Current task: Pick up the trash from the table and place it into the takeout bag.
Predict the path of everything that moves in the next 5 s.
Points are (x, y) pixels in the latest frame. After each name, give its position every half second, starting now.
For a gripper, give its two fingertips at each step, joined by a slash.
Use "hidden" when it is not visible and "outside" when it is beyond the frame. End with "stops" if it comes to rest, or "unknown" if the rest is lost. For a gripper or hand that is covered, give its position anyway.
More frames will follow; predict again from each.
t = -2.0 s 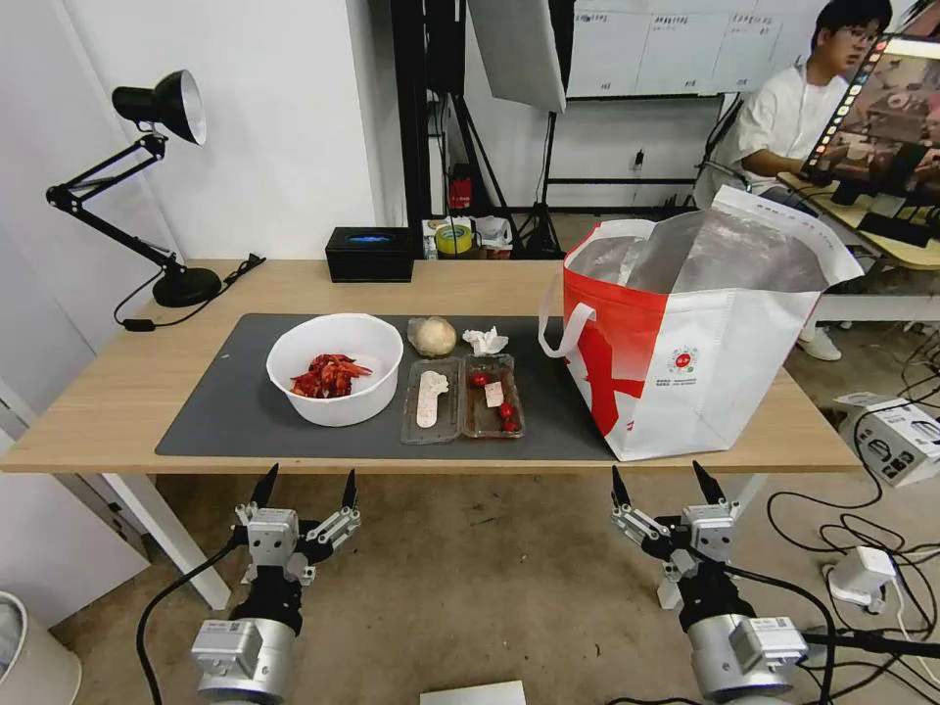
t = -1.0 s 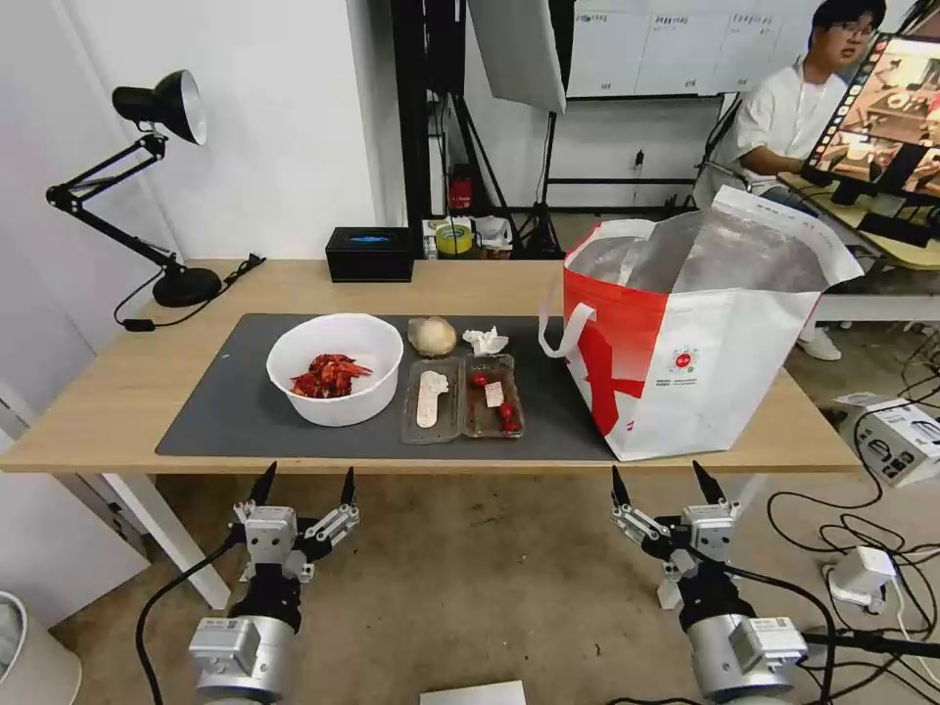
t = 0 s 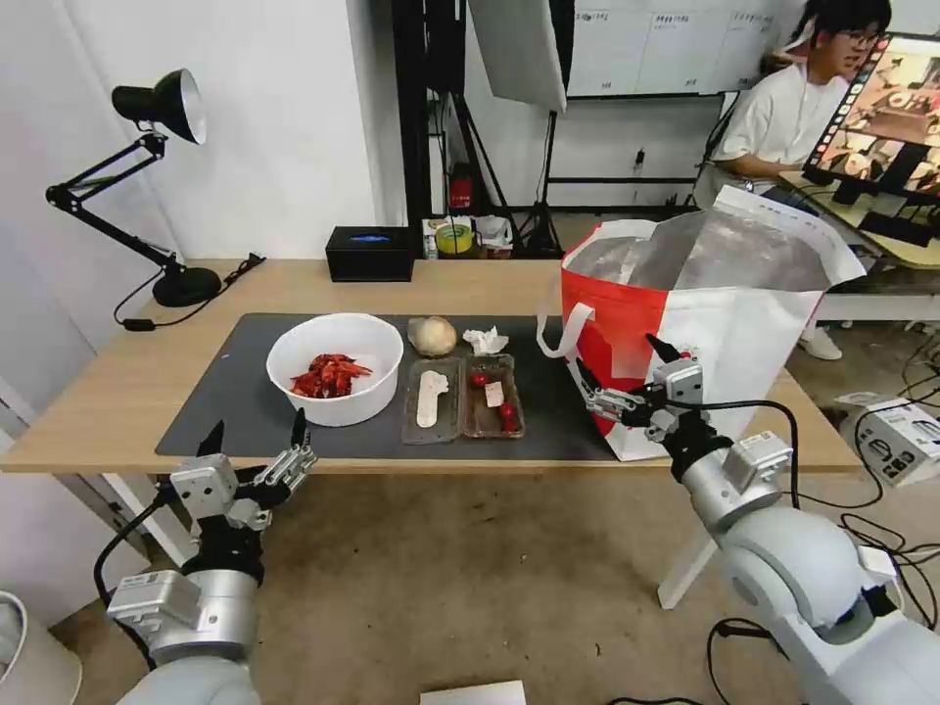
robot's left gripper: (221, 428)/(303, 412) (234, 437)/(313, 420) (276, 457)/(345, 436) (361, 467)/(408, 431) (422, 468)/(453, 420) (441, 459)/(469, 410) (447, 455)/(475, 408) (450, 450)/(479, 403) (449, 447)/(476, 401) (442, 445)/(467, 397) (441, 436)/(464, 387)
robot's right gripper: (649, 340)/(579, 363) (642, 347)/(574, 370) (618, 369)/(552, 392) (622, 375)/(556, 398) (641, 375)/(572, 397) (647, 384)/(578, 404) (648, 391)/(579, 411) (651, 390)/(582, 409) (650, 390)/(580, 408) stops

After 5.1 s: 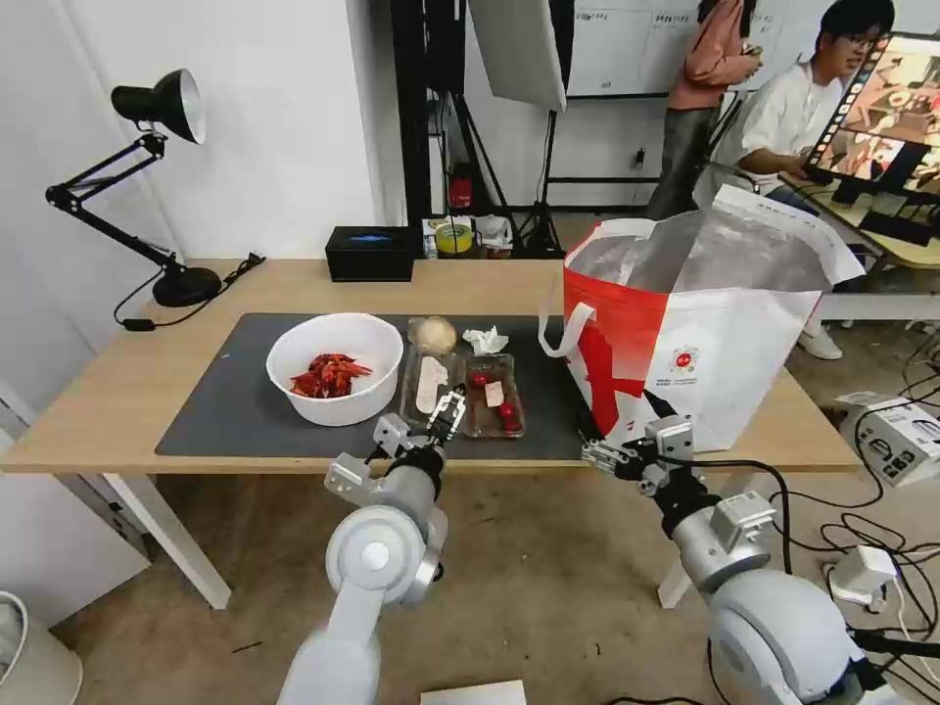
clear plastic clamshell box: (464, 394) (470, 388) (479, 387) (489, 390) stops
robot's left gripper: (441, 434)/(464, 385) (437, 420)/(460, 371) (439, 402)/(460, 353) (461, 401)/(484, 353) (471, 400)/(502, 356) (436, 351)/(472, 350) (499, 383)/(501, 384) (510, 397)/(510, 397) (511, 401)/(512, 401) (501, 397)/(502, 397) (498, 401)/(499, 401)
robot's right gripper: (645, 395)/(577, 414) (643, 398)/(574, 417) (645, 402)/(576, 420) (652, 403)/(582, 421) (661, 408)/(590, 426) (649, 406)/(580, 422) (635, 400)/(569, 412) (602, 409)/(550, 401) (589, 402)/(545, 385) (561, 387)/(519, 365) (542, 396)/(499, 373)

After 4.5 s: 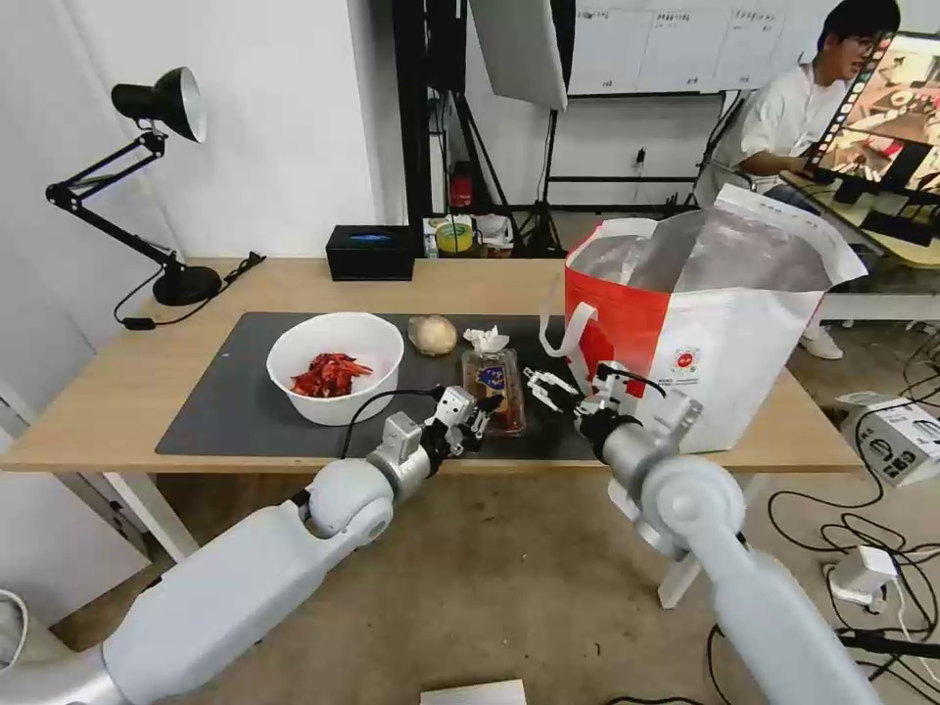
clear plastic clamshell box: (492, 392) (492, 392) (492, 392) (492, 392) (492, 392) (483, 392) (474, 394) (474, 394) (467, 394) (470, 370) (515, 253)
robot's left gripper: (501, 397)/(502, 397) (498, 401)/(499, 401) (497, 407)/(497, 407) (493, 409)/(494, 409) (491, 408)/(491, 408) (494, 412)/(494, 412) (492, 409)/(492, 409) (482, 412)/(482, 412) (428, 404)/(429, 404) (389, 408)/(415, 422) (375, 417)/(431, 444)
robot's right gripper: (561, 387)/(519, 365) (542, 396)/(499, 373) (529, 389)/(487, 366) (518, 389)/(476, 366) (509, 392)/(468, 368) (499, 389)/(463, 369) (492, 391)/(478, 384) (486, 384)/(486, 384) (477, 377)/(477, 377) (481, 349)/(481, 349) (545, 221)/(545, 221)

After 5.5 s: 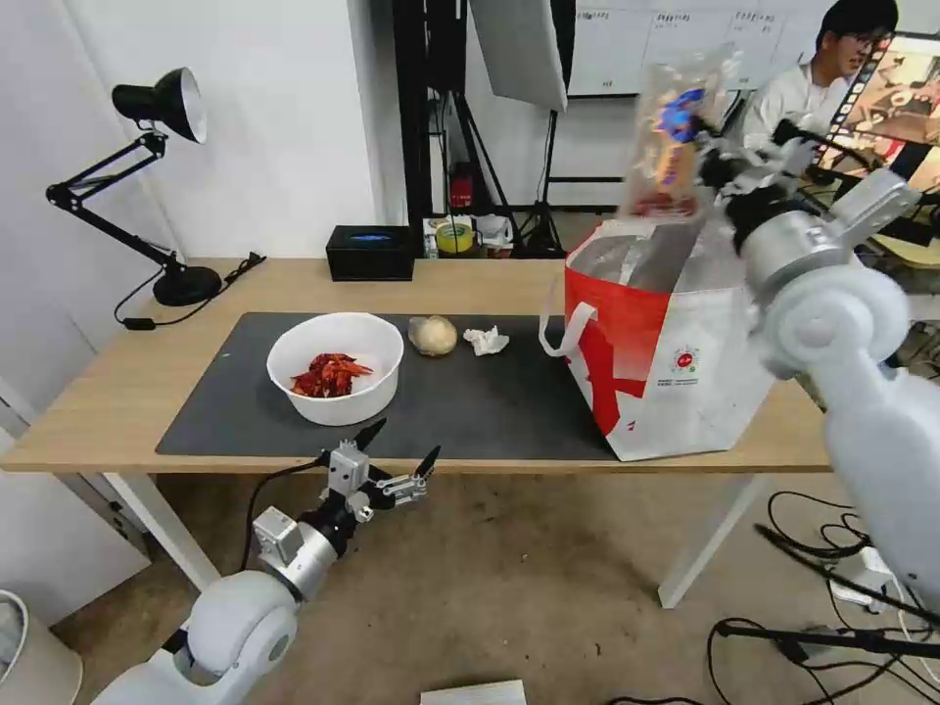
clear plastic clamshell box: (677, 135) (689, 195) (662, 244) (658, 253) hidden hidden hidden hidden hidden hidden hidden
robot's left gripper: (382, 422)/(439, 449) (388, 421)/(445, 449) (390, 422)/(446, 450) (392, 424)/(448, 452) (392, 420)/(448, 449) (375, 413)/(432, 442) (345, 415)/(403, 443) (314, 433)/(372, 459) (302, 442)/(361, 465) (302, 452)/(362, 475) (301, 453)/(361, 476)
robot's right gripper: (707, 127)/(707, 127) (705, 184)/(704, 184) (679, 234)/(678, 234) (673, 249)/(667, 247) (685, 244)/(639, 228) (609, 213)/(551, 222) (579, 327)/(524, 355) (585, 425)/(527, 442) (591, 458)/(532, 471) (591, 455)/(532, 470) (591, 449)/(532, 465)

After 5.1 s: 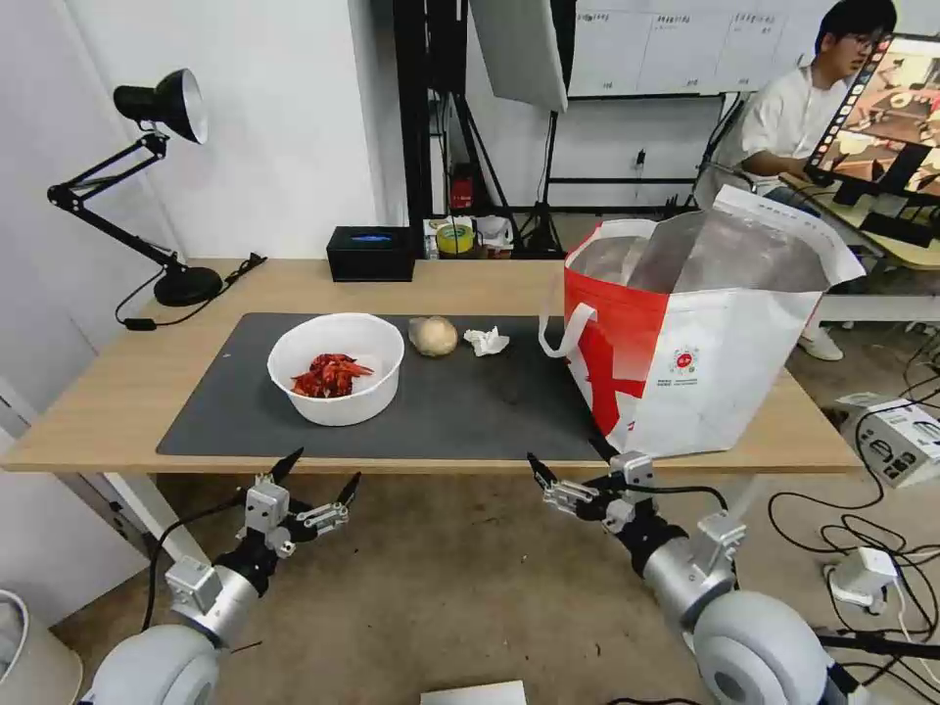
robot's left gripper: (300, 452)/(360, 476) (300, 450)/(361, 473) (299, 449)/(360, 473) (306, 456)/(366, 479) (307, 462)/(367, 486) (307, 464)/(367, 489) (312, 465)/(371, 490) stops
robot's right gripper: (589, 443)/(530, 460) (550, 396)/(496, 416) (507, 354)/(451, 368) (511, 345)/(454, 351) (510, 345)/(454, 346) (507, 330)/(452, 327) (513, 327)/(459, 324) (514, 325)/(462, 325) (514, 323)/(463, 325) (517, 324)/(467, 326) (520, 332)/(470, 336)

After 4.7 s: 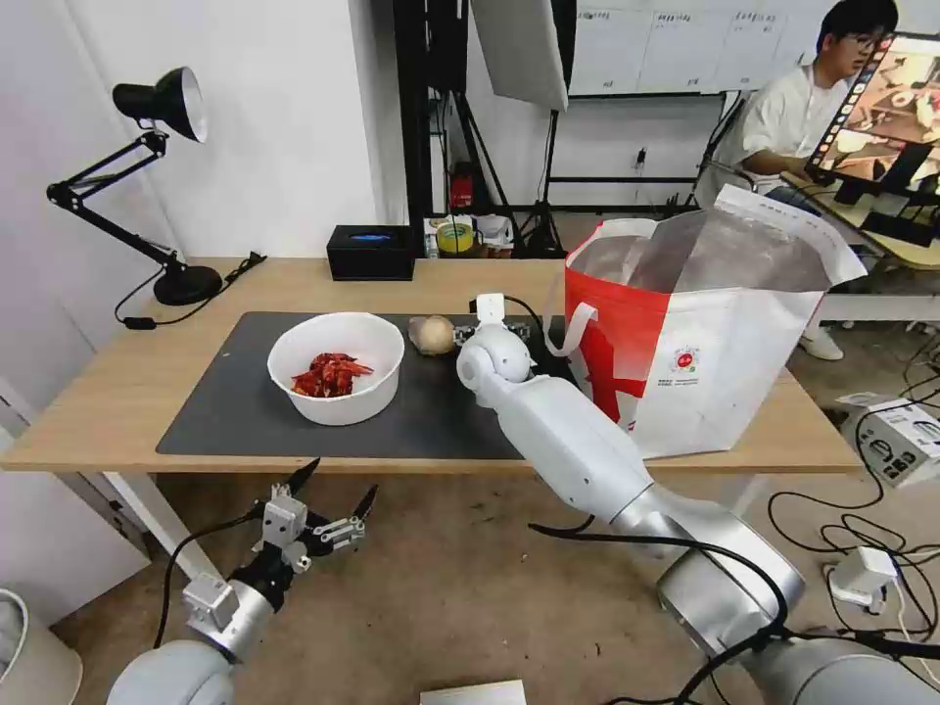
crumpled white tissue: hidden hidden hidden hidden hidden hidden hidden hidden hidden (542, 245) (616, 216)
robot's left gripper: (316, 463)/(376, 489) (319, 465)/(379, 491) (323, 467)/(383, 494) (328, 470)/(388, 497) (332, 468)/(392, 496) (334, 466)/(394, 493) (334, 469)/(393, 495) (326, 469)/(387, 493) (319, 465)/(380, 488) (326, 469)/(387, 491) (338, 472)/(399, 494)
robot's right gripper: (518, 327)/(467, 329) (522, 335)/(472, 339) (524, 332)/(474, 337) (519, 340)/(485, 343) (504, 343)/(496, 344) (504, 327)/(503, 327) (504, 299)/(504, 299) (497, 304)/(496, 304) (499, 312)/(498, 312) (553, 250)/(553, 250) (644, 198)/(643, 198)

